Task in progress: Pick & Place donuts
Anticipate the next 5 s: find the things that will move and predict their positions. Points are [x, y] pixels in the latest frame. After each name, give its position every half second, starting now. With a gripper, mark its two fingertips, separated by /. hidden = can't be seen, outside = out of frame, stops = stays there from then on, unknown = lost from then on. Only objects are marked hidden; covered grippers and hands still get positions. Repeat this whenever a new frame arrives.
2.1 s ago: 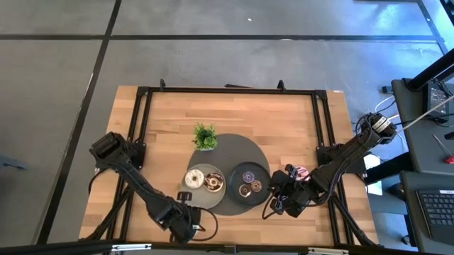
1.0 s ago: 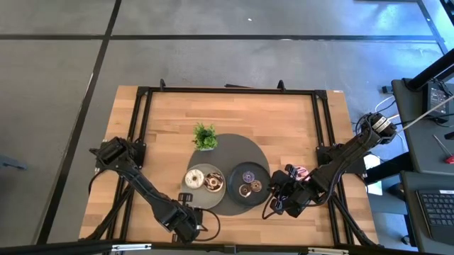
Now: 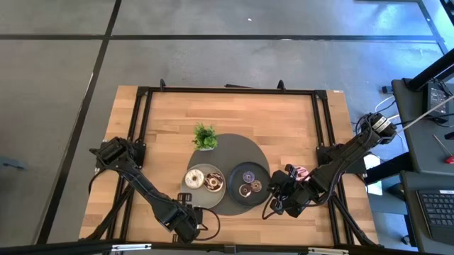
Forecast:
robot's left gripper: [189, 216]/[188, 224] [187, 221]/[187, 222] [198, 199]/[198, 199] [197, 191]/[198, 192] [198, 191]/[198, 192] [198, 189]/[199, 193] [196, 188]/[198, 195] [200, 181]/[201, 188] stops
robot's right gripper: [268, 190]/[269, 186] [268, 190]/[269, 186] [268, 190]/[269, 186] [268, 190]/[269, 186] [268, 190]/[269, 186] [269, 192]/[270, 189] [272, 190]/[273, 186] [296, 177]/[299, 175] [308, 174]/[312, 172] [300, 174]/[309, 169] [300, 173]/[307, 171]

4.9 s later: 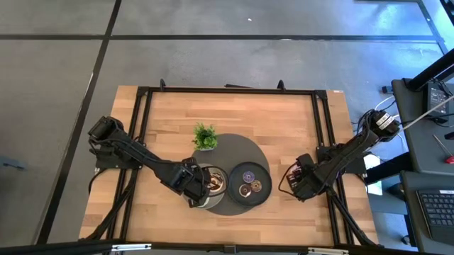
pink frosted donut: [299, 175] [299, 175] hidden hidden [243, 191] [236, 203] [230, 216] [223, 225] stops
robot's left gripper: [201, 178]/[203, 186] [201, 178]/[203, 186] [201, 178]/[202, 186] [199, 183]/[198, 191] [205, 189]/[202, 197] [203, 194]/[200, 203] [201, 201]/[198, 210] [208, 200]/[205, 209] [203, 214]/[199, 223] [221, 223]/[218, 231] [223, 216]/[222, 222]
robot's right gripper: [300, 173]/[307, 171] [302, 174]/[308, 171] [305, 172]/[307, 172] [285, 171]/[286, 171] [245, 185]/[245, 184] [227, 215]/[227, 215] [227, 219]/[227, 217] [226, 223]/[226, 214] [241, 220]/[241, 210] [244, 221]/[244, 211] [246, 224]/[246, 213]

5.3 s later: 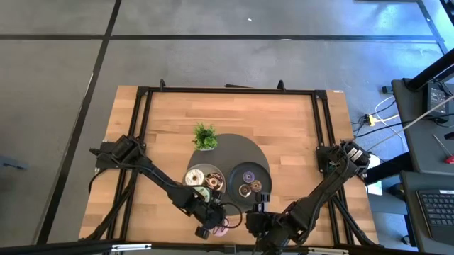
pink frosted donut: [219, 225] [212, 215] [204, 195] [201, 187] stops
robot's left gripper: [222, 217]/[220, 223] [217, 216]/[217, 217] [206, 183]/[206, 183] [203, 177]/[203, 178] [203, 178]/[202, 183] [202, 170]/[201, 177] [194, 167]/[191, 173] [184, 145]/[182, 151] [182, 139]/[181, 144] [179, 133]/[178, 139] [180, 131]/[179, 136]
robot's right gripper: [246, 223]/[247, 213] [250, 219]/[250, 210] [258, 207]/[260, 197] [255, 200]/[257, 191] [255, 201]/[257, 191] [268, 194]/[270, 184] [274, 178]/[276, 169] [279, 164]/[277, 156] [286, 160]/[284, 152] [293, 163]/[290, 154] [293, 164]/[290, 156]

